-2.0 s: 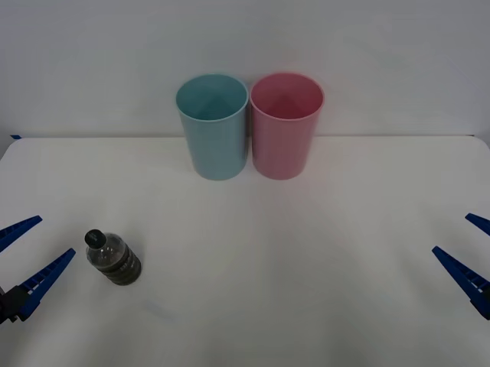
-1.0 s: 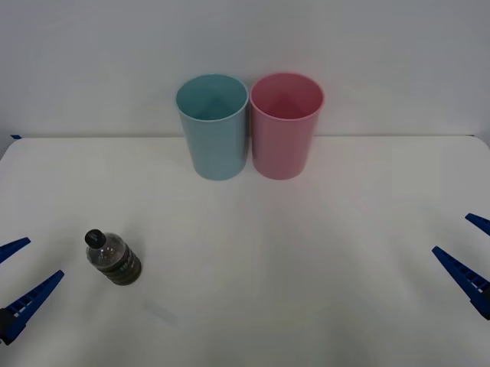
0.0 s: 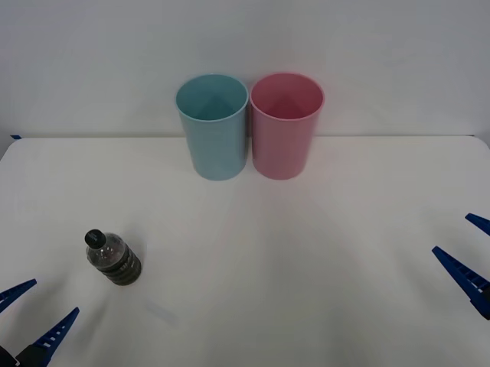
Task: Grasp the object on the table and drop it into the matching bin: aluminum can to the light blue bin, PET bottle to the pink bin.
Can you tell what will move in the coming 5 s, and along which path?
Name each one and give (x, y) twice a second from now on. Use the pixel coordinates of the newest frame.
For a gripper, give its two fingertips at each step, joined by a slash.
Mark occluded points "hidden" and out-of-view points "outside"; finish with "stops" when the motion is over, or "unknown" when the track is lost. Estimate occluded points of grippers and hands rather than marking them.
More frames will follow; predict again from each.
PET bottle with black cap: (114, 258) (114, 258) (114, 258) (114, 258) (114, 258) (110, 254) (106, 253) (97, 232) (93, 186) (109, 121) (165, 65)
robot's left gripper: (74, 310)/(34, 283) (94, 302)/(53, 284) (116, 281)/(76, 266) (131, 263)/(94, 248) (141, 254)/(105, 240) (129, 247)/(117, 242) (124, 247)/(115, 243) (115, 232)/(106, 227) (116, 177)/(108, 173) (133, 114)/(126, 110) (188, 60)/(180, 56)

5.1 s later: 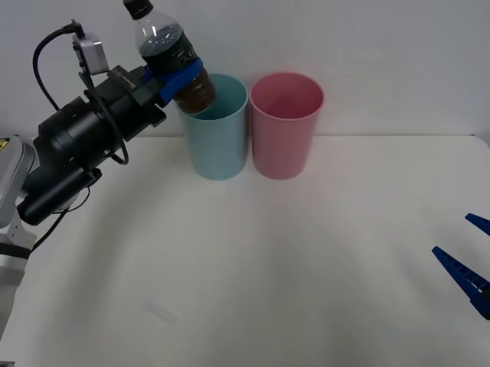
PET bottle with black cap: (172, 58) (226, 41) (270, 36) (295, 40) hidden hidden (275, 136) (276, 138) hidden hidden hidden
robot's left gripper: (195, 55)/(187, 51) (246, 34)/(237, 30) (290, 35)/(280, 30) (314, 41)/(304, 36) (324, 45)/(303, 36) (333, 43)/(290, 25) (298, 51)/(256, 33) (236, 82)/(200, 61) (150, 126)/(117, 97) (81, 178)/(48, 141) (52, 230)/(17, 189)

